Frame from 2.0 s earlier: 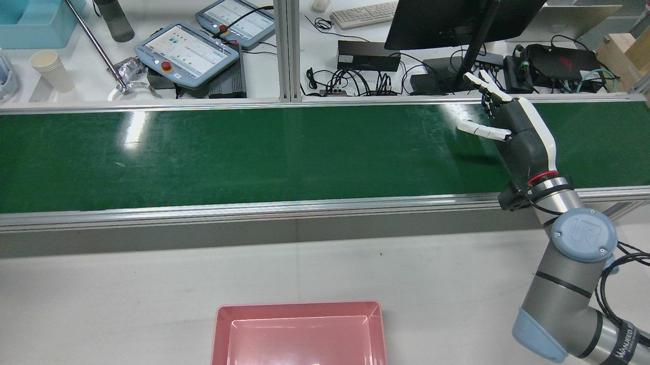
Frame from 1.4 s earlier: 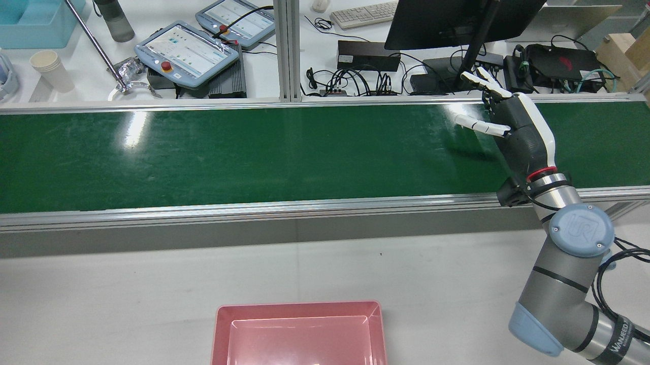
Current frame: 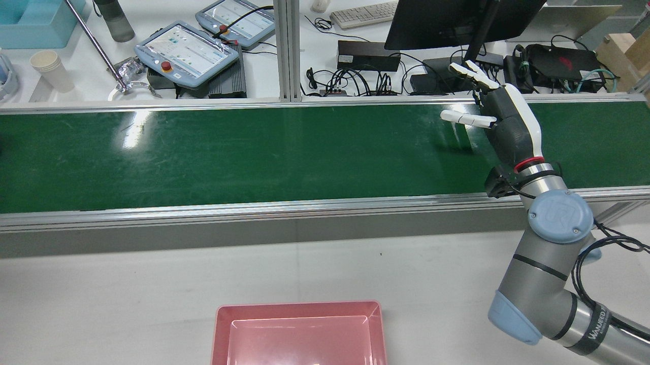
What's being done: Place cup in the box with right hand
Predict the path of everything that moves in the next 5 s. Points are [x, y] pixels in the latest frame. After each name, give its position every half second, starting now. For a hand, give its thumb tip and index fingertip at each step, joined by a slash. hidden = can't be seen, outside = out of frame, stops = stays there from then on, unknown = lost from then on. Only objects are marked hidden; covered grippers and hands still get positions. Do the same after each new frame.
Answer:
blue plastic cup: hidden [9, 133] [60, 131] [84, 130] [111, 129] [142, 128] [187, 127] [229, 126] [259, 125] [290, 124] [324, 123]
right robot hand: [442, 115]/[451, 65] [430, 112]/[441, 63] [424, 120]/[433, 71] [423, 123]/[431, 74] [422, 123]/[431, 74] [422, 123]/[431, 74] [421, 123]/[428, 76] [416, 129]/[425, 80] [410, 133]/[419, 82] [405, 137]/[413, 84] [405, 136]/[413, 86]

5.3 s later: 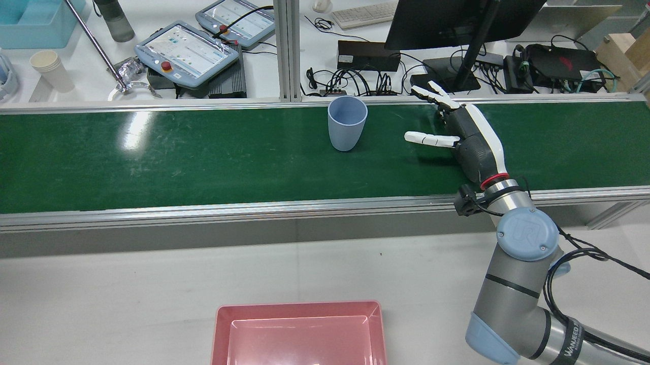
blue plastic cup: [346, 123] [376, 122] [414, 121] [433, 121] [440, 123] [444, 113] [369, 214] [302, 311] [263, 357] [248, 352] [243, 351]
right robot hand: [405, 136]/[412, 87] [406, 136]/[412, 89] [408, 134]/[413, 89] [410, 131]/[413, 94] [417, 128]/[416, 97] [428, 102]/[422, 64] [356, 188]/[342, 124] [305, 281]/[280, 183] [322, 296]/[285, 184] [392, 185]/[362, 106] [465, 102]/[445, 52]

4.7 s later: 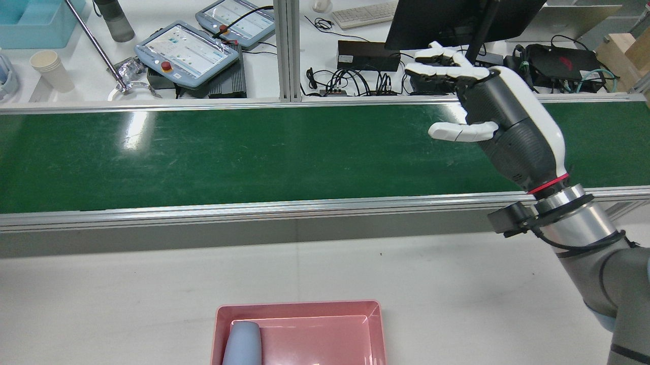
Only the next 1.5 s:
right robot hand: [430, 131]/[406, 68] [495, 78]/[477, 38] [562, 53]/[542, 19] [617, 36]/[595, 6]

